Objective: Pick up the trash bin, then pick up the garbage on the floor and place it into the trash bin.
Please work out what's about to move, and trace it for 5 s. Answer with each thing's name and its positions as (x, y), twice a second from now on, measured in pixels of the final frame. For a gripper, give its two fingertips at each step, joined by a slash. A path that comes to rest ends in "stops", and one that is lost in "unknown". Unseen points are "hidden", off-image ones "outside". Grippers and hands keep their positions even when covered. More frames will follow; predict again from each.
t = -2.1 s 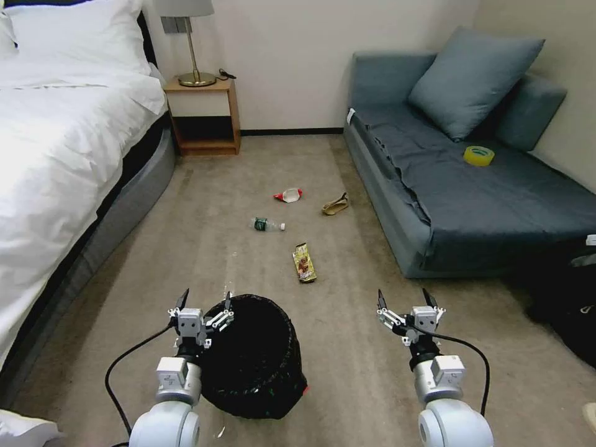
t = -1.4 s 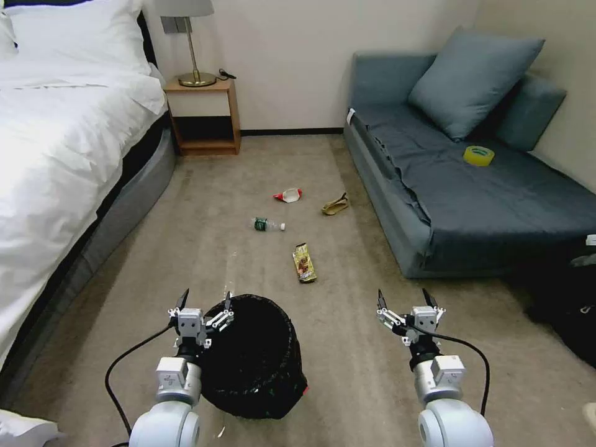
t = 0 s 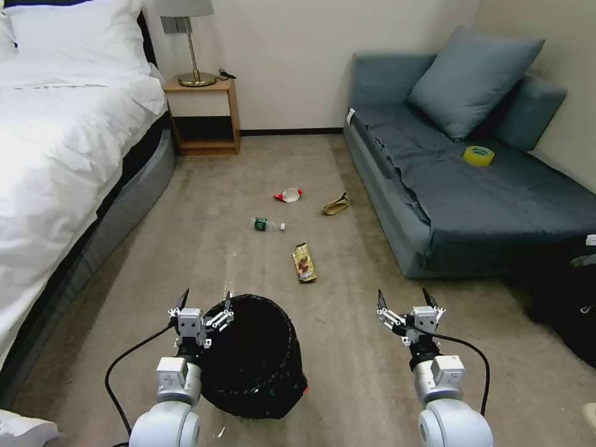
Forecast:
black trash bin: (248, 357) (248, 357) (248, 357) (248, 357) (248, 357) (249, 356) (251, 356) (234, 338) (209, 326) (195, 329) (190, 327)
yellow snack wrapper: (304, 264) (304, 264) (304, 264) (304, 264) (304, 264) (305, 264) (306, 264) (305, 264) (304, 264) (304, 267) (305, 287)
clear plastic bottle with green label: (267, 224) (267, 224) (267, 224) (267, 224) (267, 224) (269, 225) (270, 225) (268, 225) (267, 224) (266, 228) (265, 243)
crumpled brown paper: (336, 205) (336, 205) (336, 205) (336, 205) (336, 205) (337, 205) (339, 206) (337, 205) (336, 205) (336, 208) (338, 220)
robot's left gripper: (187, 295)/(230, 297) (156, 287)/(200, 279) (158, 291)/(203, 282) (156, 317)/(202, 304) (176, 353)/(217, 339) (188, 363)/(220, 348) (205, 360)/(217, 354) (202, 352)/(203, 351) (151, 327)/(153, 327) (142, 334)/(143, 333) (140, 331)/(141, 331)
robot's right gripper: (424, 292)/(381, 294) (440, 280)/(394, 276) (466, 272)/(416, 265) (469, 274)/(418, 266) (468, 273)/(418, 266) (469, 273)/(418, 266) (471, 273)/(421, 265) (482, 262)/(430, 251) (484, 255)/(432, 244) (466, 255)/(416, 248) (466, 255)/(416, 248)

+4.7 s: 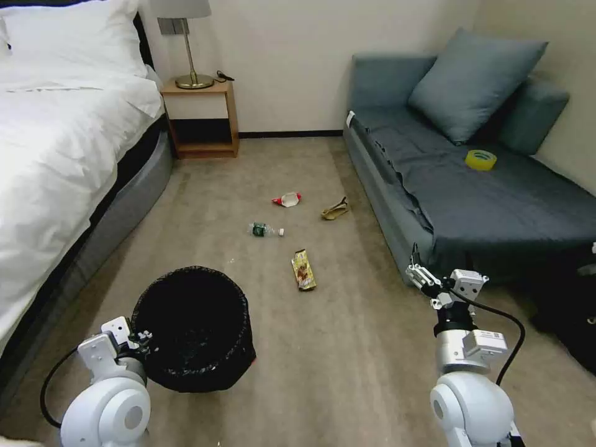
black trash bin: (193, 329) (188, 326) (183, 326) (179, 326) (175, 326) (174, 330) (170, 337) (167, 338) (165, 338) stops
yellow snack wrapper: (304, 270) (305, 299) (306, 323) (307, 346) (307, 365) stops
clear plastic bottle with green label: (265, 230) (264, 251) (262, 268) (260, 285) (258, 298) stops
crumpled brown paper: (336, 210) (340, 227) (342, 241) (345, 255) (346, 265) stops
robot's left gripper: (141, 333)/(142, 333) (136, 331)/(137, 330) (133, 331)/(134, 330) (123, 332)/(124, 331) (122, 334)/(123, 333) (122, 337)/(124, 336) (117, 345)/(118, 344) (115, 346)/(116, 346) (111, 347)/(112, 346) stops
robot's right gripper: (466, 254)/(416, 247) (465, 256)/(415, 249) (461, 255)/(412, 249) (451, 252)/(403, 247) (440, 251)/(393, 248) (356, 307)/(322, 301) (329, 357)/(299, 356) (324, 363)/(294, 366) (324, 366)/(295, 370) (326, 368)/(297, 373) (326, 370)/(296, 376)

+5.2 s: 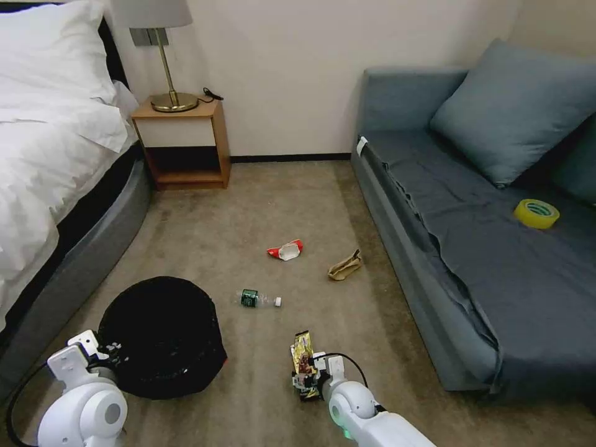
black trash bin: (162, 337) (163, 338) (162, 338) (162, 338) (165, 336) (184, 336) (194, 335) (195, 335) (184, 332) (178, 329) (171, 325)
yellow snack wrapper: (307, 365) (307, 365) (305, 365) (301, 363) (294, 348) (267, 279) (207, 295) (190, 341) (170, 350) (166, 347) (162, 344)
robot's left gripper: (108, 347)/(110, 346) (110, 346)/(111, 345) (109, 347)/(110, 347) (109, 347)/(111, 346) (109, 346)/(111, 345) (130, 343)/(132, 343) (143, 342)/(145, 341) (146, 342)/(147, 341) (133, 340)/(134, 340) (122, 337)/(123, 337) (117, 335)/(118, 335)
robot's right gripper: (324, 373)/(295, 378) (320, 375)/(290, 382) (317, 374)/(292, 380) (308, 375)/(299, 377) (304, 369)/(303, 369) (287, 292)/(287, 292) (216, 311)/(216, 311) (211, 327)/(197, 332) (308, 241)/(273, 251) (403, 233)/(353, 242) (399, 254)/(349, 260)

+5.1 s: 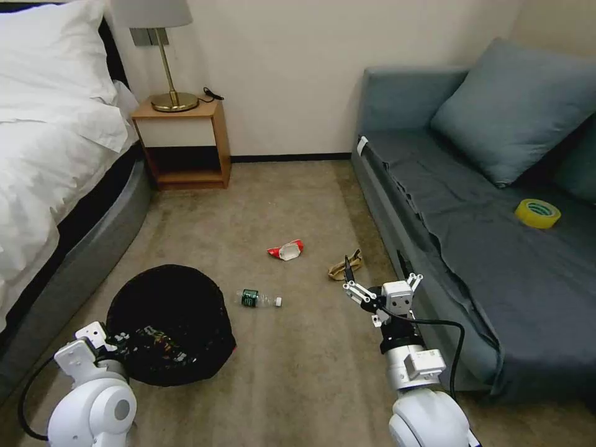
black trash bin: (170, 325) (166, 323) (159, 319) (159, 319) (157, 320) (157, 321) (153, 329) (149, 332) (147, 334) stops
yellow snack wrapper: (161, 344) (156, 341) (151, 337) (150, 337) (148, 338) (149, 339) (145, 347) (142, 351) stops
clear plastic bottle with green label: (258, 298) (255, 317) (254, 328) (252, 339) (251, 353) (250, 363) stops
crumpled brown paper: (346, 265) (348, 280) (350, 289) (350, 298) (353, 309) (354, 317) stops
robot's left gripper: (117, 336)/(119, 335) (112, 333)/(113, 333) (105, 330)/(107, 329) (105, 331)/(107, 330) (104, 331)/(105, 330) (103, 332)/(105, 332) (98, 340)/(100, 339) (94, 345)/(95, 344) (93, 348)/(94, 347) stops
robot's right gripper: (397, 254)/(348, 261) (392, 253)/(344, 260) (382, 260)/(337, 268) (379, 260)/(335, 268) (376, 260)/(332, 268) (324, 255)/(287, 270) (277, 297)/(256, 324) (255, 342)/(247, 376) (263, 346)/(257, 379) (265, 351)/(260, 382) (264, 358)/(261, 372)

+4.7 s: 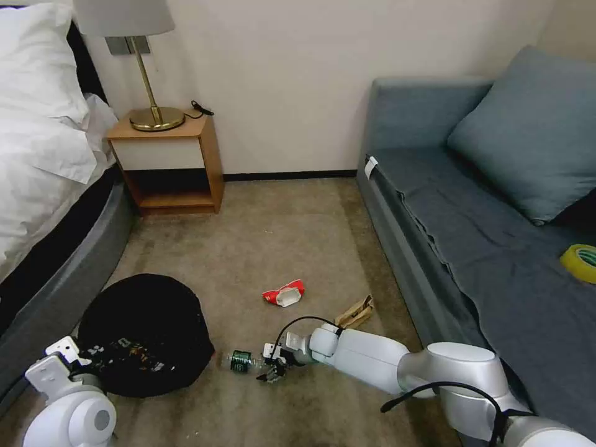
black trash bin: (145, 335) (146, 336) (155, 335) (164, 334) (170, 332) (170, 332) (167, 332) (164, 331) (162, 328) stops
yellow snack wrapper: (138, 354) (139, 354) (145, 354) (152, 351) (157, 349) (157, 349) (154, 349) (152, 347) (150, 345) stops
clear plastic bottle with green label: (250, 363) (249, 356) (255, 297) (191, 306) (155, 313) (164, 334) (167, 346) (165, 344) (164, 341) stops
crumpled brown paper: (354, 317) (354, 317) (354, 317) (354, 317) (354, 317) (354, 317) (354, 317) (354, 317) (355, 323) (358, 338) (359, 345)
robot's left gripper: (90, 350)/(91, 349) (92, 350)/(93, 349) (101, 347)/(102, 347) (114, 344)/(115, 343) (119, 343)/(120, 343) (118, 342)/(119, 342) (113, 343)/(115, 343) (110, 343)/(111, 342) (108, 341)/(109, 340) (108, 342)/(110, 341) (104, 339)/(106, 338)
robot's right gripper: (264, 354)/(260, 378) (263, 355)/(261, 363) (266, 299)/(263, 307) (189, 302)/(184, 311) (179, 322)/(171, 334) (192, 308)/(170, 341) (259, 216)/(224, 239) (399, 209)/(353, 219) (400, 248)/(353, 254) (395, 249)/(348, 255) (379, 250)/(338, 253)

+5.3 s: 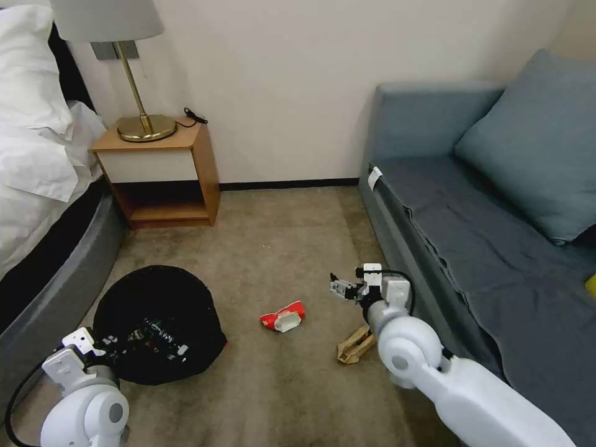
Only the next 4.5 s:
crumpled brown paper: (359, 344) (359, 344) (359, 344) (359, 344) (359, 344) (358, 343) (356, 342) (354, 341) (346, 320) (269, 267)
robot's right gripper: (370, 279)/(333, 278) (362, 303)/(328, 304) (339, 291)/(326, 324) (350, 313)/(367, 343) (360, 320)/(378, 347) (342, 325)/(359, 351) (350, 327)/(363, 350) (355, 339)/(359, 347) (350, 329)/(350, 329) (283, 257)/(283, 257)

